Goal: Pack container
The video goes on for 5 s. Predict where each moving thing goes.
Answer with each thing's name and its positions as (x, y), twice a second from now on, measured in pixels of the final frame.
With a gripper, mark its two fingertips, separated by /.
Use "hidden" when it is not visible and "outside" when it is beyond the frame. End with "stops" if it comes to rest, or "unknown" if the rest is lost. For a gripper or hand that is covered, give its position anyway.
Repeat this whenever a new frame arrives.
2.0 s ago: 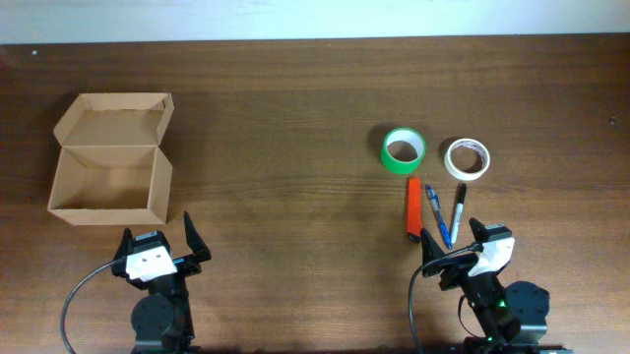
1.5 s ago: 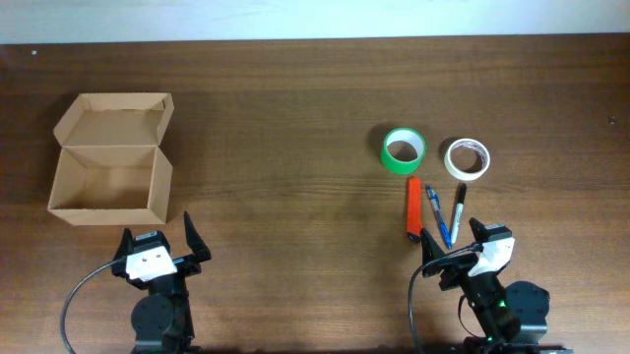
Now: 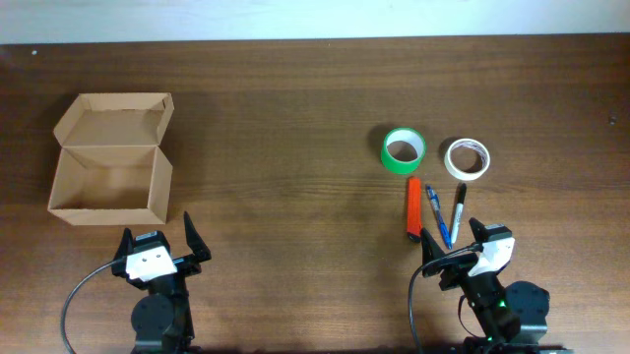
open cardboard box: (111, 158) (111, 158) (111, 158) (111, 158) (111, 158) (111, 158) (109, 164) (133, 90) (260, 97) (316, 121) (322, 139)
robot's left gripper: (130, 230)/(183, 214) (137, 223)/(191, 210) (130, 179)/(192, 175) (97, 82)/(157, 71) (127, 142)/(174, 135) (143, 175)/(178, 172) (162, 181)/(162, 180) (191, 106)/(192, 106) (346, 123)/(347, 123) (360, 162)/(360, 162) (372, 167)/(372, 167)
robot's right gripper: (424, 230)/(470, 220) (424, 230)/(470, 220) (442, 205)/(490, 202) (492, 121)/(554, 121) (468, 121)/(521, 125) (466, 120)/(517, 127) (466, 120)/(517, 127) (506, 116)/(559, 133) (561, 127)/(612, 158) (559, 126)/(608, 157) (555, 126)/(604, 158)

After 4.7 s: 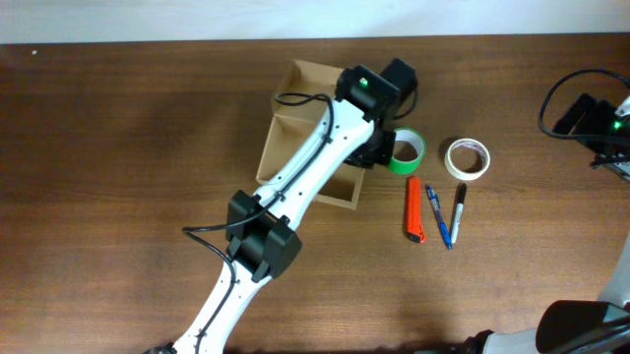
open cardboard box: (320, 135) (324, 141) (326, 145) stops
green tape roll: (403, 150) (403, 150) (403, 150) (403, 150) (403, 150) (403, 150) (402, 150) (402, 149) (458, 86) (388, 111) (318, 137)
robot's left gripper: (367, 163)/(367, 163) (368, 171)/(370, 172) (342, 152)/(381, 165) (223, 52)/(276, 55) (61, 118)/(114, 103) (91, 188)/(142, 173) stops
robot's right gripper: (557, 126)/(606, 157) (554, 126)/(602, 158) (554, 127)/(601, 157) (465, 133)/(516, 140) (420, 138)/(476, 136) (406, 146)/(445, 151) (404, 150)/(426, 155) (420, 158)/(421, 159) (475, 95)/(476, 95) (345, 121)/(345, 121) (323, 140)/(323, 140)

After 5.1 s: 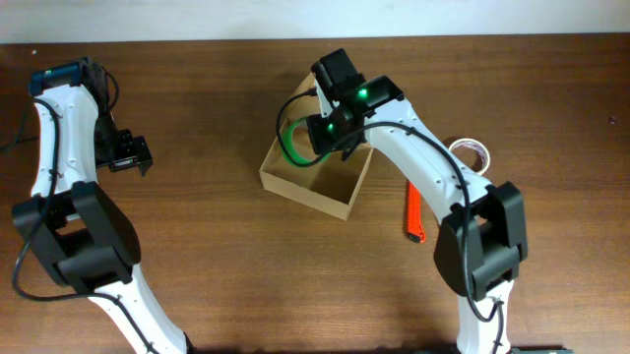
green tape roll: (304, 142) (302, 154) stops
white tape roll: (467, 158) (467, 158) (467, 158) (467, 158) (467, 158) (467, 158) (467, 158) (467, 158) (467, 158) (422, 113) (377, 67)
robot's right gripper: (321, 141)/(322, 141) (317, 152)/(317, 152) (310, 154)/(319, 153) (315, 136)/(332, 129) (506, 87)/(542, 89) (476, 163)/(496, 176) (468, 161)/(484, 177) (480, 167)/(495, 184) (475, 172)/(489, 189) (478, 177)/(478, 177) (422, 65)/(423, 65)

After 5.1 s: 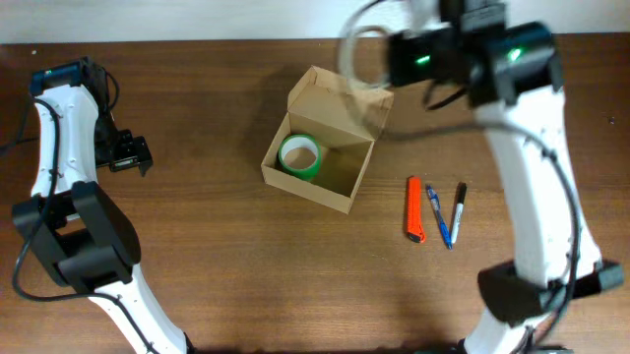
white tape roll: (368, 58) (302, 137) (307, 148) stops
orange utility knife: (414, 209) (414, 209) (414, 209) (414, 209) (414, 209) (414, 209) (414, 209) (415, 206) (417, 186) (412, 156) (365, 57)
robot's right gripper: (383, 55)/(383, 55) (315, 124)/(315, 124) (322, 136)/(322, 136) (315, 143)/(321, 139) (322, 136)/(341, 123) (474, 131)/(518, 126) (411, 206)/(445, 209) (404, 212)/(427, 215) (419, 213)/(421, 213) (414, 150)/(417, 150) (356, 74)/(359, 71)

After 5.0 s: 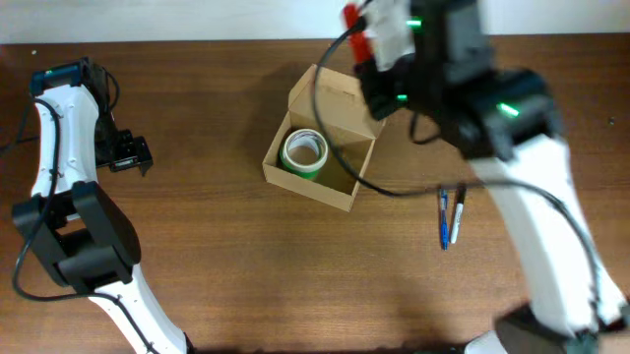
orange utility knife: (365, 57) (324, 149) (309, 167) (306, 171) (308, 175) (310, 183) stops
blue pen: (443, 216) hidden hidden hidden hidden (443, 216) (443, 216) (443, 216) (443, 216) (444, 216) (386, 187)
robot's right gripper: (356, 74)/(359, 71) (325, 157)/(326, 154) (307, 175)/(309, 173) (307, 177)/(308, 175) (308, 186)/(313, 178) (316, 177)/(326, 161) (487, 126)/(519, 119) (446, 206)/(468, 208) (436, 211)/(456, 213) (444, 216)/(445, 216) (452, 104)/(452, 104)

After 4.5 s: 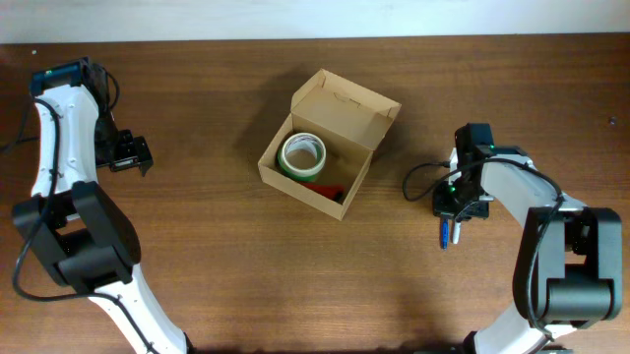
blue pen: (444, 216) (386, 187) (327, 158) (305, 157) (306, 171) (303, 183) hidden hidden hidden hidden hidden
white marker with black cap: (458, 213) (458, 213) (458, 213) hidden hidden (458, 213) (458, 213) (458, 213) (458, 213) (458, 213) (459, 196)
robot's right gripper: (444, 216)/(445, 216) (452, 104)/(452, 104) (318, 107)/(319, 106) (303, 163)/(303, 162) (306, 175)/(306, 175) (298, 189)/(299, 188) (302, 182)/(305, 176) (479, 80)/(508, 71) (471, 191)/(498, 197) (453, 208)/(474, 214) (458, 210)/(459, 210)

